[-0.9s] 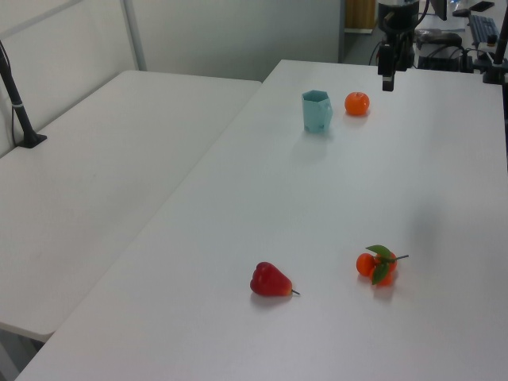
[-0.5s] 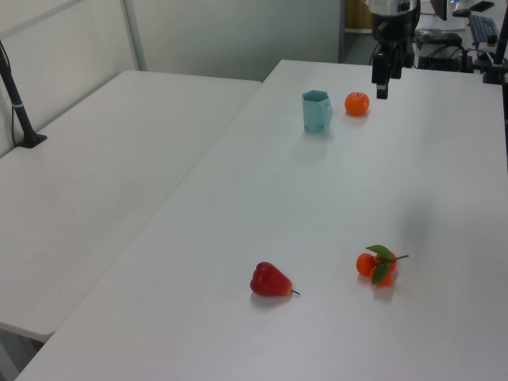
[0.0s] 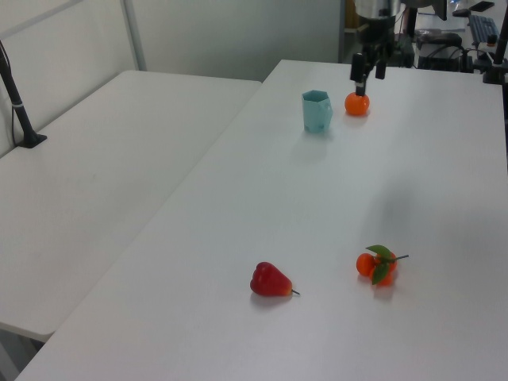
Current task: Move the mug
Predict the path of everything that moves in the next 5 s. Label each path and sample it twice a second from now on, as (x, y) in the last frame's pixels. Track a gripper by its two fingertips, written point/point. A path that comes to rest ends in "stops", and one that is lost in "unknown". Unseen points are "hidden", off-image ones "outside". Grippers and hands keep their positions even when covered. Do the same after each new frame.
light blue hexagonal mug: (317, 111) (317, 111) (317, 111) (317, 111) (316, 111) (312, 108) (312, 115) (342, 149) (366, 165) (370, 167) (372, 167)
gripper: (379, 79)/(362, 95) (355, 87)/(330, 96) (347, 107)/(322, 115) (337, 118)/(316, 125) (328, 118)/(319, 121) (325, 117)/(319, 119) (326, 120)/(320, 124) (360, 152)/(355, 157) (385, 162)/(377, 172) (394, 132)/(380, 156) (388, 82)/(376, 102)

